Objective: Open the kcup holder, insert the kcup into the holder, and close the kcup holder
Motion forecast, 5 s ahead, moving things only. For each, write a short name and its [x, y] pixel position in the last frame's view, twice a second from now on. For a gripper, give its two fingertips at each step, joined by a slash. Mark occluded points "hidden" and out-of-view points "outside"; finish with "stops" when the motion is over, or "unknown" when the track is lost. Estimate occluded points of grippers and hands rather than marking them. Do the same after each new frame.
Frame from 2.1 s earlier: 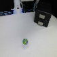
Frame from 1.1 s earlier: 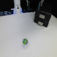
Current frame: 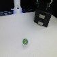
black k-cup holder drawer with silver handle: [43, 13] [43, 13] [43, 13] [43, 13] [43, 13] [43, 13] [43, 14] [43, 16] [42, 18] [42, 20] [41, 21]
robot gripper: [38, 7]/[46, 10] [40, 9]/[48, 12] [40, 14]/[47, 16] [39, 16]/[46, 19] [39, 17]/[45, 19] [39, 17]/[45, 19] [39, 19]/[45, 21] [38, 21]/[44, 23] [37, 24]/[43, 26] [36, 26]/[43, 29] [34, 28]/[43, 33]

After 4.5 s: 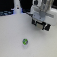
white k-cup with green lid: [25, 43] [25, 43] [25, 43] [25, 43] [25, 43] [25, 43] [25, 43] [25, 43] [25, 43] [26, 43] [30, 37]
black k-cup holder drawer with silver handle: [42, 20] [41, 21] [41, 22] stops
robot gripper: [36, 26]/[43, 29] [34, 28]/[43, 33] [32, 30]/[41, 37] [28, 31]/[35, 42] [25, 34]/[29, 46] [24, 37]/[27, 51] [24, 39]/[26, 52] [24, 39]/[25, 52] [24, 40]/[25, 50] [25, 41]/[26, 48] [28, 35]/[30, 42]

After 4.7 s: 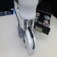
white k-cup with green lid: [26, 42] [32, 33] [37, 24] [42, 16] [45, 11] [46, 10] [46, 11] [45, 13] [44, 15] [44, 15] [43, 13]
robot gripper: [25, 40]/[26, 48] [30, 32]/[32, 38] [34, 23]/[39, 28] [39, 15]/[45, 18] [41, 11]/[48, 13] [43, 10]/[49, 12] [43, 11]/[48, 14] [42, 13]/[47, 16] [41, 15]/[46, 17] [41, 15]/[47, 17] [41, 13]/[46, 15]

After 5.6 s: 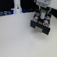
white k-cup with green lid: [43, 14] [43, 15] [42, 16] [42, 16] [42, 17] [42, 18] [41, 20] [41, 20] [41, 20] [41, 20] hidden
robot gripper: [40, 14]/[46, 16] [40, 15]/[45, 18] [39, 16]/[45, 18] [39, 16]/[45, 19] [39, 17]/[45, 19] [39, 18]/[44, 20] [38, 18]/[46, 20] [39, 16]/[48, 19] [38, 17]/[48, 21] [36, 20]/[48, 24] [35, 27]/[46, 32]

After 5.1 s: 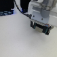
black k-cup holder drawer with silver handle: [41, 22] [41, 22] [41, 21] [42, 20] [42, 18] [42, 16] [43, 14] [43, 14] [43, 13] [43, 13] [43, 13]
robot gripper: [35, 29]/[46, 34] [35, 29]/[46, 33] [36, 30]/[46, 32] [37, 30]/[46, 30] [41, 27]/[49, 27] [44, 23]/[51, 22] [45, 20]/[52, 19] [47, 18]/[53, 16] [48, 17]/[53, 15] [49, 17]/[54, 15] [51, 14]/[55, 13]

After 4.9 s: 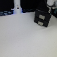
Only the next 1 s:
robot gripper: [50, 15]/[55, 13] [51, 14]/[56, 12] [50, 16]/[55, 14]

